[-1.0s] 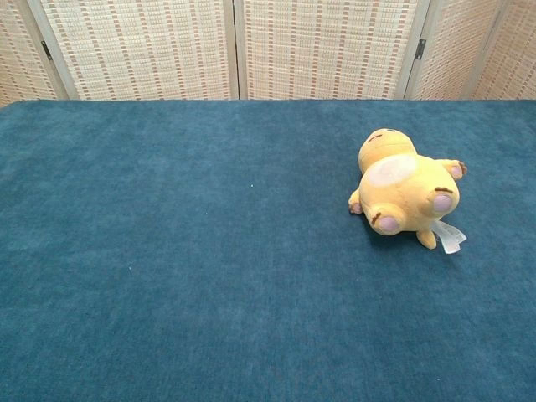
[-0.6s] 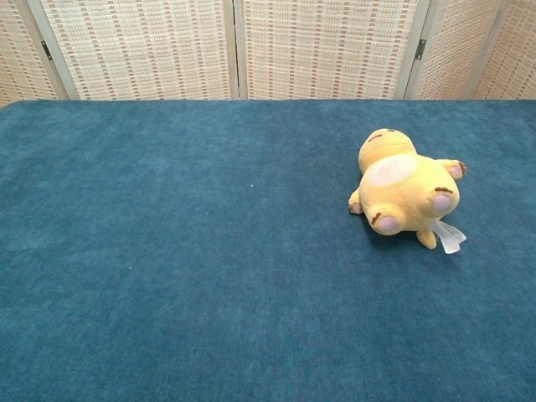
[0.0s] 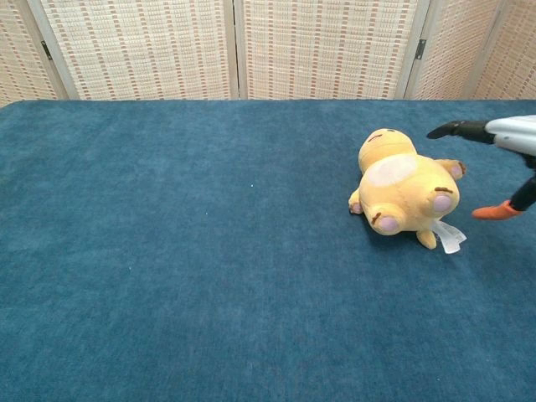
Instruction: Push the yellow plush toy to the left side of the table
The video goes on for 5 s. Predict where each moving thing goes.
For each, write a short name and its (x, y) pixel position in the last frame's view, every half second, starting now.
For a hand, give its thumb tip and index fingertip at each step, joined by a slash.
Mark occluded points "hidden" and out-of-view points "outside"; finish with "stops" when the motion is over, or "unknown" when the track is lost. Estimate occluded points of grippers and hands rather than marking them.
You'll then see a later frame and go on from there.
yellow plush toy: (404, 186) (392, 190) (289, 191) (224, 235) (224, 236) (240, 237) (244, 236) (241, 237) (210, 226) (143, 195) (101, 196)
right robot hand: (474, 214)/(429, 136) (407, 219)/(374, 167) (308, 213)/(273, 154) (247, 260)/(198, 189) (319, 247)/(263, 133) (431, 214)/(380, 80) outside outside outside outside outside
left robot hand: outside outside outside outside outside outside (166, 304)/(222, 176) (252, 295)/(303, 199) (220, 276)/(258, 203) (139, 247)/(177, 186) (84, 246)/(128, 204)

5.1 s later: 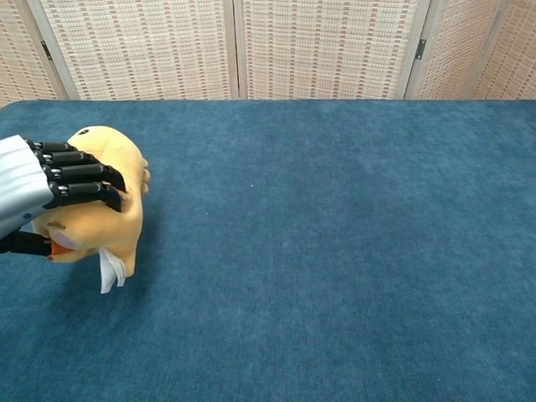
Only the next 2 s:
yellow plush toy: (94, 198) (65, 222) (65, 217) (85, 229) (85, 229)
left robot hand: (74, 247)/(120, 209) (45, 268)/(90, 236) (55, 255)/(103, 179) (7, 257)/(54, 162) outside

